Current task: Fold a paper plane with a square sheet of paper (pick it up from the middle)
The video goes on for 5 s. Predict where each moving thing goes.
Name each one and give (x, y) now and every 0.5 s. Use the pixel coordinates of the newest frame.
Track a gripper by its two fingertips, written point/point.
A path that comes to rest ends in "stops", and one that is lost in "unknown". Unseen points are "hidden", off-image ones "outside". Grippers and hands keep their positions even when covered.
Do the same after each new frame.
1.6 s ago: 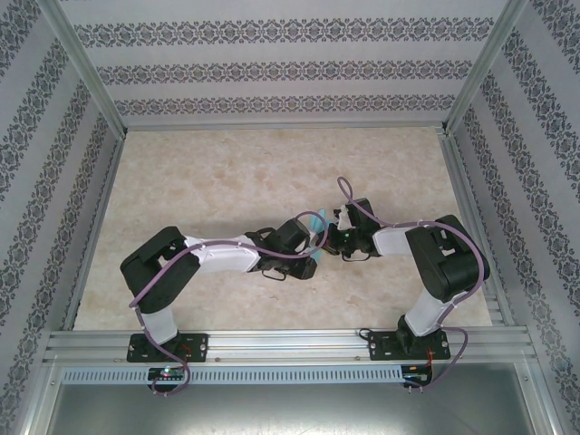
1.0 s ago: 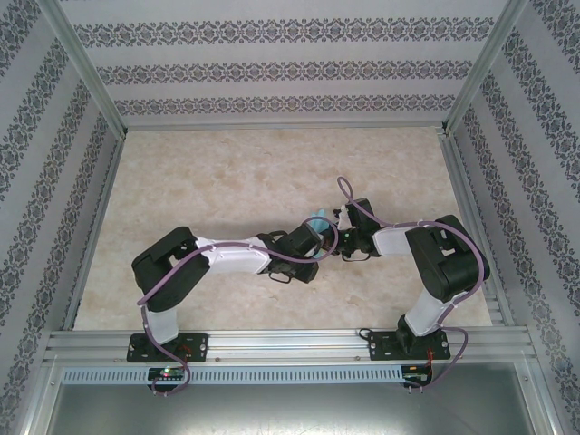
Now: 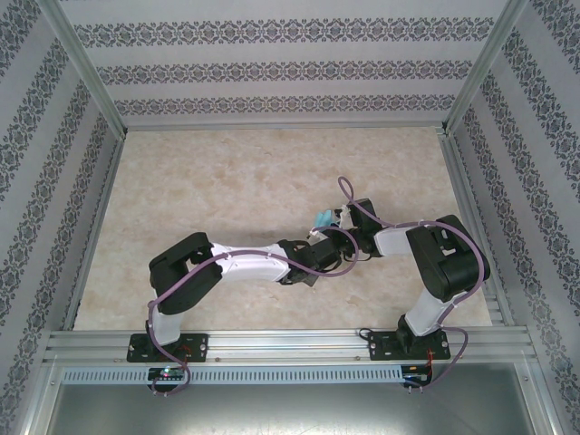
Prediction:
robot's right gripper: (316, 245)/(316, 245) (316, 245)/(316, 245) (316, 245)/(316, 245) (316, 245)/(316, 245) (316, 244)/(316, 244) (318, 245)/(319, 245) (310, 244)/(310, 245) (309, 251)/(309, 251) (309, 251)/(309, 251) (310, 249)/(311, 249) (315, 232)/(315, 232)

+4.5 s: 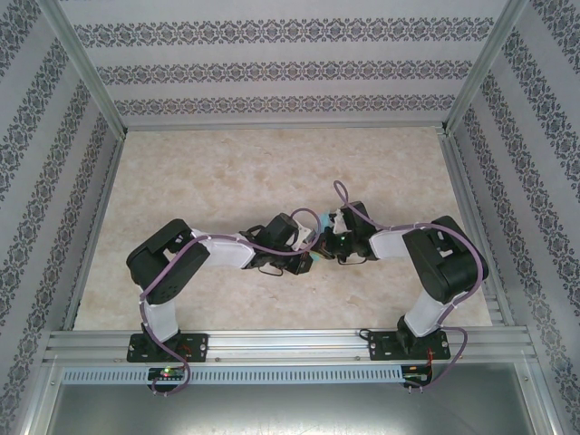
robot's left gripper: (309, 266)/(310, 267) (307, 266)/(308, 266) (306, 265)/(307, 266) (306, 265)/(307, 266) (306, 265)/(307, 266) (305, 268)/(307, 268) (302, 272)/(303, 273) (297, 280)/(299, 280) (292, 286)/(294, 287) (300, 253)/(311, 261) (301, 255)/(312, 262)
robot's right gripper: (311, 249)/(311, 249) (315, 231)/(315, 232) (322, 212)/(322, 212) (330, 203)/(330, 203) (316, 235)/(316, 235) (312, 243)/(312, 243) (310, 244)/(310, 244) (310, 244)/(310, 244) (308, 242)/(310, 243) (323, 222)/(330, 227) (344, 228)/(353, 235)

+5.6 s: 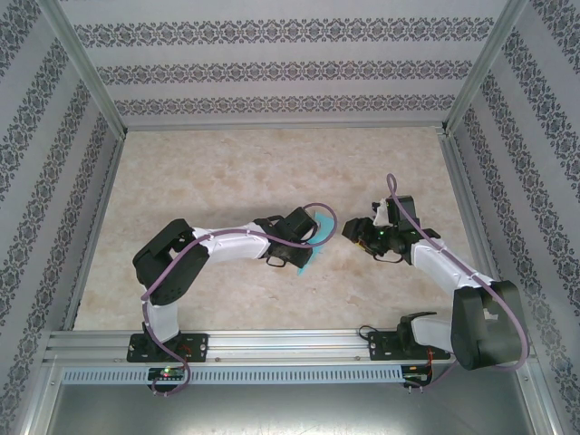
light blue folded paper: (316, 237) (311, 238) (311, 238) (309, 238) (307, 236) (306, 231) (304, 229) (301, 232) (298, 237) stops
robot's left gripper: (301, 253)/(306, 256) (298, 255)/(300, 256) (298, 256)/(300, 256) (298, 256)/(300, 257) (297, 253)/(299, 253) (295, 250)/(298, 250) (287, 245)/(296, 245) (269, 250)/(283, 250) (259, 239)/(277, 242) (227, 210)/(257, 218) (168, 203)/(201, 201)
robot's right gripper: (343, 232)/(352, 240) (321, 240)/(331, 248) (307, 244)/(319, 252) (302, 246)/(312, 253) (302, 250)/(307, 253) (306, 250)/(306, 250) (308, 240)/(308, 240) (305, 251)/(308, 250) (303, 247)/(314, 246) (317, 223)/(333, 221) (359, 201)/(385, 201)

